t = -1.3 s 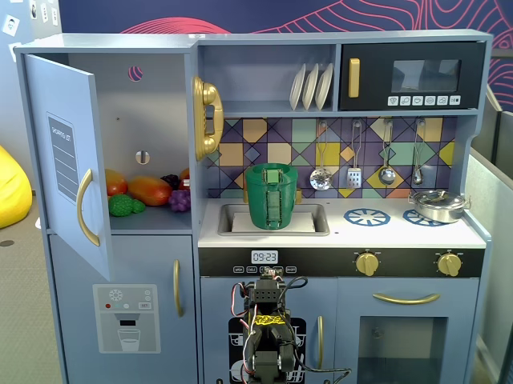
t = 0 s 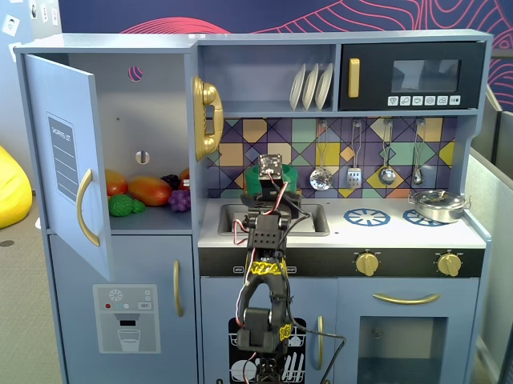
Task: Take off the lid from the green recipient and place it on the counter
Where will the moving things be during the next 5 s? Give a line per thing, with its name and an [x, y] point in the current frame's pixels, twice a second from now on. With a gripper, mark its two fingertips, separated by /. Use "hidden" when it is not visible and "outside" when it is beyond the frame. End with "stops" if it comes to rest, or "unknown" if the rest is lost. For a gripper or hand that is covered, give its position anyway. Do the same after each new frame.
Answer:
green round lid: [271, 172] [271, 171] [270, 170] [270, 169] [306, 188] [342, 208] [363, 222] stops
black robot gripper: [253, 187]/[290, 187] [257, 182]/[286, 182] [260, 176]/[282, 176] [264, 170]/[278, 170] [296, 188]/[311, 190] [329, 205]/[343, 210] [348, 219]/[362, 226] [332, 220]/[347, 227] [298, 243]/[311, 247] [275, 294]/[285, 295] [270, 304]/[279, 304]

